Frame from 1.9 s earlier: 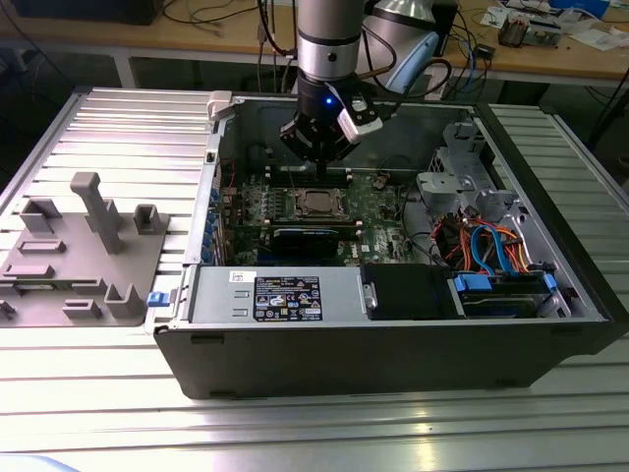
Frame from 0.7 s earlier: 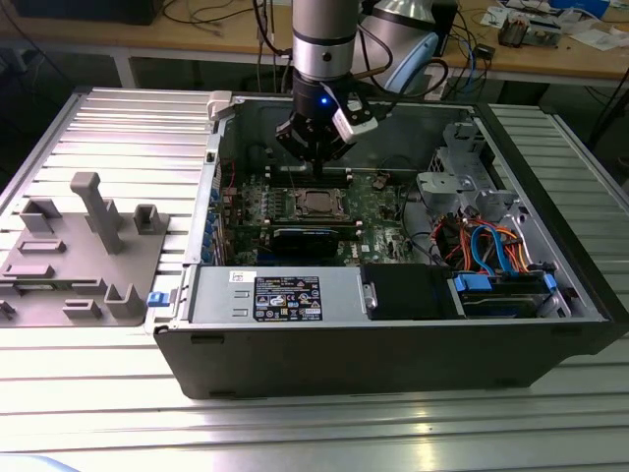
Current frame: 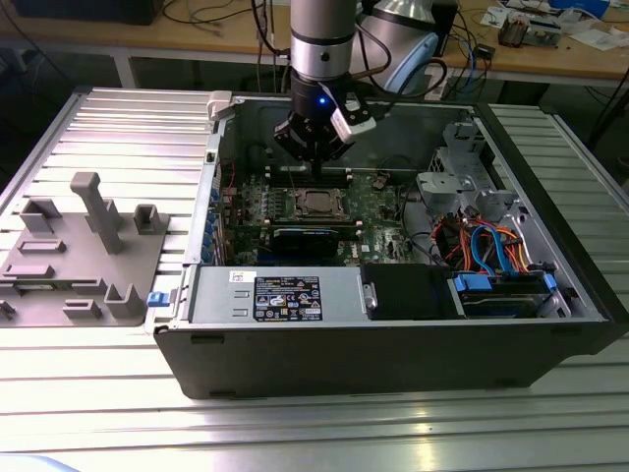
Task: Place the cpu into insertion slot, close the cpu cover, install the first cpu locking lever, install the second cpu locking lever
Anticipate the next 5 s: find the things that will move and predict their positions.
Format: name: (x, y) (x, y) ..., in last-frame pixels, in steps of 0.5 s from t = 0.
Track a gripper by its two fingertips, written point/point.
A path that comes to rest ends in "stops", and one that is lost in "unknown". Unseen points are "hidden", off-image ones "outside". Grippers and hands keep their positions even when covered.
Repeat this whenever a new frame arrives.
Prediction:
black robot gripper: (313, 178)/(318, 178) (312, 178)/(317, 178) (311, 178)/(316, 178) (311, 178)/(316, 178) (311, 178)/(316, 178) (309, 178)/(314, 178) (307, 178)/(312, 178) (305, 177)/(310, 177) (303, 177)/(308, 177) stops

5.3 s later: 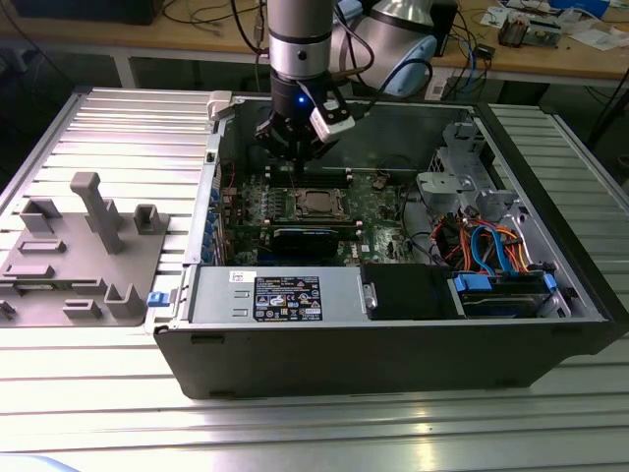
black robot gripper: (296, 176)/(301, 176) (293, 176)/(298, 176) (290, 176)/(295, 176) (289, 176)/(294, 176) (287, 176)/(292, 176) (286, 176)/(291, 176) (283, 176)/(288, 176) (280, 176)/(285, 176) stops

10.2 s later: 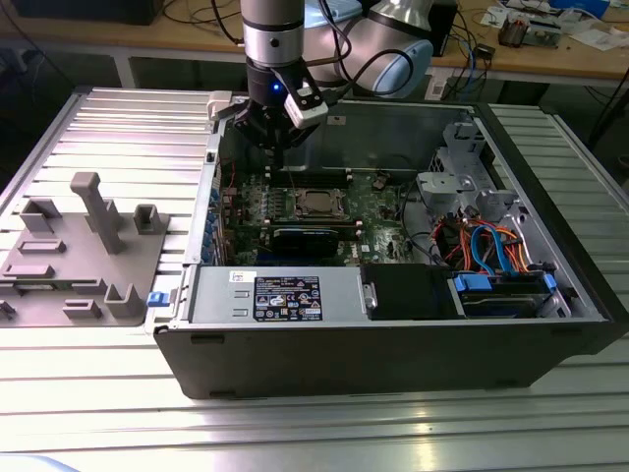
first metal cpu locking lever: (292, 180) (293, 180) (294, 179) (295, 179) (296, 179) (302, 180) (314, 181) stops
second metal cpu locking lever: (340, 205) (340, 205) (340, 205) (340, 205) (340, 205) (335, 206) (321, 209) stops
black robot gripper: (276, 167)/(281, 167) (280, 167)/(285, 167) (284, 167)/(288, 167) (287, 167)/(292, 167) (290, 167)/(295, 167) stops

